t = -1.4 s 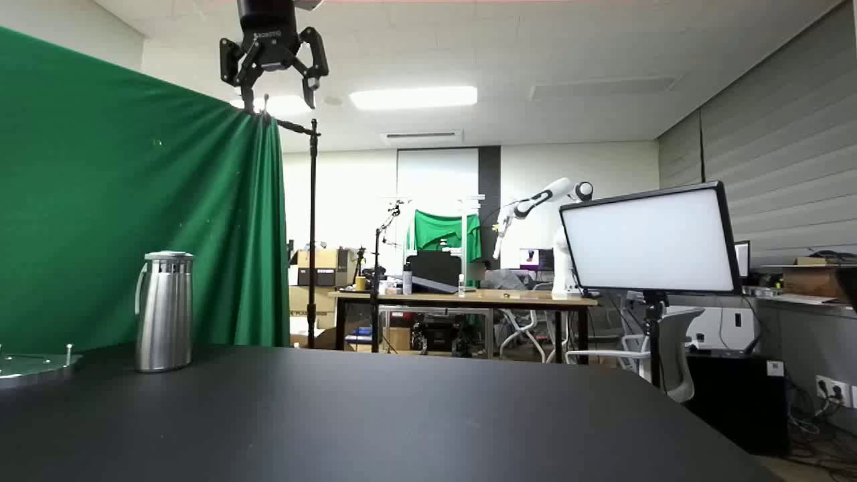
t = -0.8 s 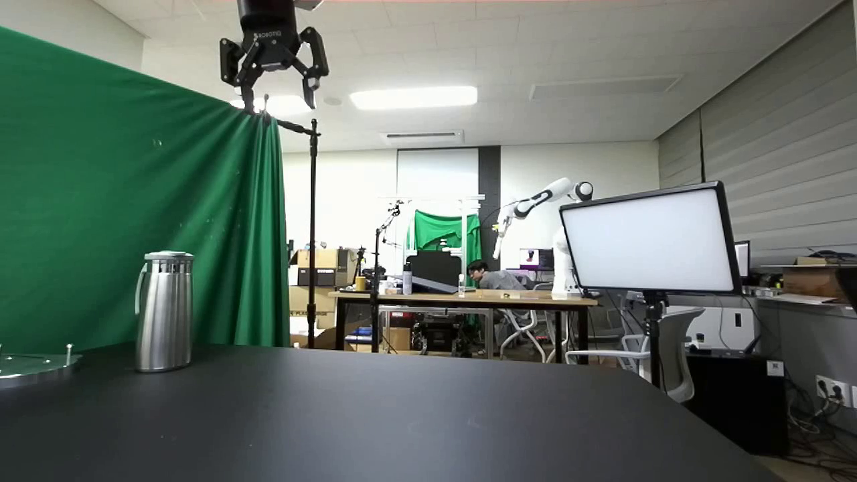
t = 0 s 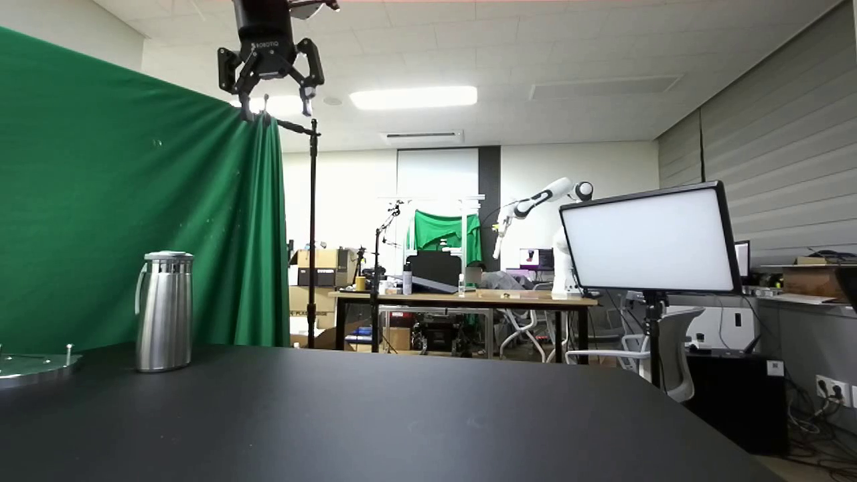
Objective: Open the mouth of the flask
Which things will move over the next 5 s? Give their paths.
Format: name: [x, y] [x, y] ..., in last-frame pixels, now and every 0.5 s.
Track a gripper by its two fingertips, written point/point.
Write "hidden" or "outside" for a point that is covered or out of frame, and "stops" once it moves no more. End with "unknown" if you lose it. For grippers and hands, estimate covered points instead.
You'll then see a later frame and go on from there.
gripper: [306, 116]/[251, 122] [284, 157]/[242, 159] [258, 197]/[243, 198] [223, 209]/[223, 209] [223, 212]/[222, 212] [220, 214]/[219, 214] [194, 228]/[193, 227] [177, 242]/[176, 242] [166, 251]/[166, 251] stops

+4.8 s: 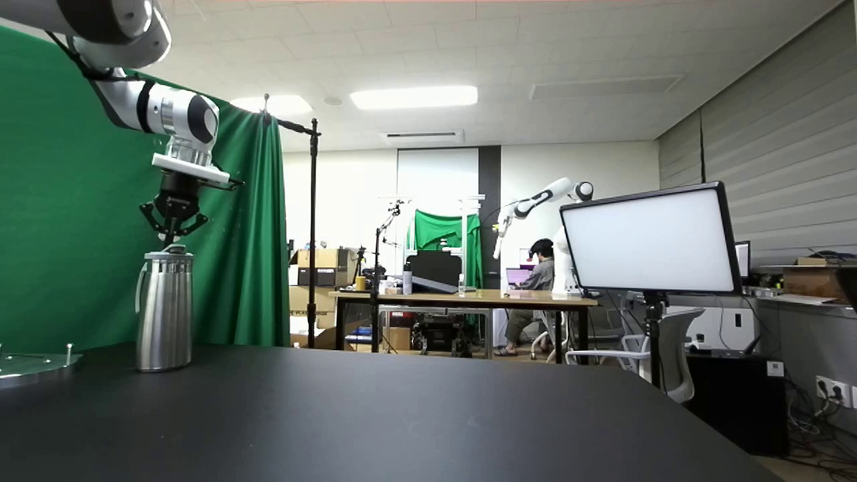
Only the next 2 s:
gripper: [167, 252]/[167, 252] [168, 252]/[167, 252] [175, 233]/[174, 233] [198, 217]/[181, 214] [226, 197]/[186, 191]

